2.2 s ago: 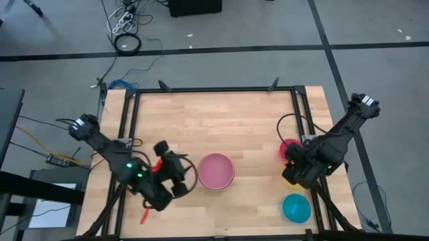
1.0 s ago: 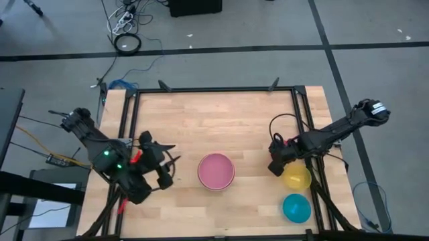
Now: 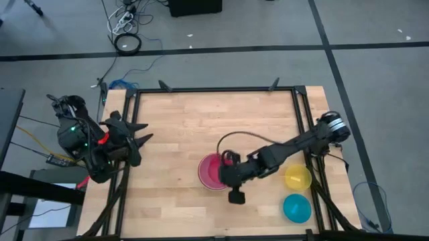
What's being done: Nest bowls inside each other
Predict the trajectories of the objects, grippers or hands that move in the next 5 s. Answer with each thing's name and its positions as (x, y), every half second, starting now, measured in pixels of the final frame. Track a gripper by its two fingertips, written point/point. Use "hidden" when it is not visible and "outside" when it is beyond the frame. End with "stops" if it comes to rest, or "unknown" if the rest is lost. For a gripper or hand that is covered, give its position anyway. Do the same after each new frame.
yellow bowl: (297, 177) (297, 177) (297, 177) hidden (297, 177) (296, 175) (282, 167) (251, 162) (230, 166) (225, 172) (219, 172)
robot's left gripper: (148, 125)/(153, 134) (156, 139)/(160, 147) (177, 164)/(179, 173) (194, 172)/(197, 182) (199, 168)/(201, 178) (200, 168)/(202, 178) (196, 162)/(198, 172) (184, 152)/(188, 161) (172, 146)/(177, 154) (163, 143)/(168, 151) (163, 143)/(168, 151)
robot's right gripper: (222, 183)/(222, 183) (220, 182)/(220, 178) (242, 177)/(245, 163) (273, 187)/(277, 177) (285, 186)/(291, 178) (287, 185)/(291, 180) (278, 177)/(278, 177) (250, 167)/(250, 167) (223, 177)/(223, 177) (225, 188)/(225, 188) (219, 185)/(219, 180)

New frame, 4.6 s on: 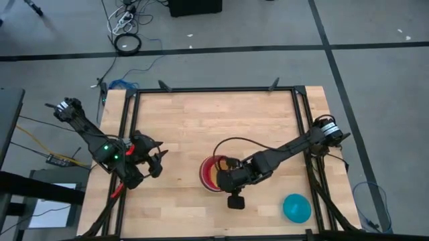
blue bowl: (296, 208) (296, 208) (296, 208) (296, 208) (296, 207) (290, 199) (261, 183) (236, 173) (224, 169) (219, 171) (219, 172)
robot's right gripper: (224, 189)/(224, 189) (220, 183)/(220, 177) (260, 200)/(261, 193) (283, 215)/(287, 206) (284, 219)/(289, 213) (285, 213)/(288, 210) (252, 191)/(252, 191) (234, 187)/(234, 187) (219, 185)/(219, 185) (217, 185)/(217, 184) (214, 189)/(215, 181)

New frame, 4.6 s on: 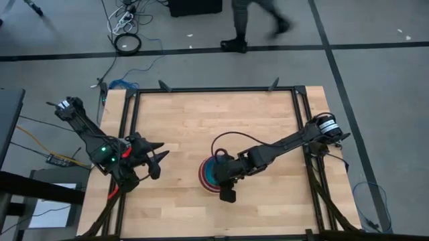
robot's left gripper: (164, 144)/(169, 151) (168, 147)/(172, 155) (157, 136)/(161, 145) (138, 129)/(141, 139) (137, 118)/(139, 128) (143, 121)/(146, 129) (144, 118)/(148, 125) (144, 115)/(149, 120) (142, 111)/(149, 115) (142, 109)/(150, 112) (153, 119)/(160, 122)
robot's right gripper: (216, 186)/(216, 184) (216, 186)/(217, 179) (238, 142)/(238, 142) (286, 132)/(286, 132) (283, 138)/(283, 138) (280, 138)/(280, 138) (270, 140)/(270, 140) (260, 131)/(260, 131) (258, 122)/(258, 122) stops

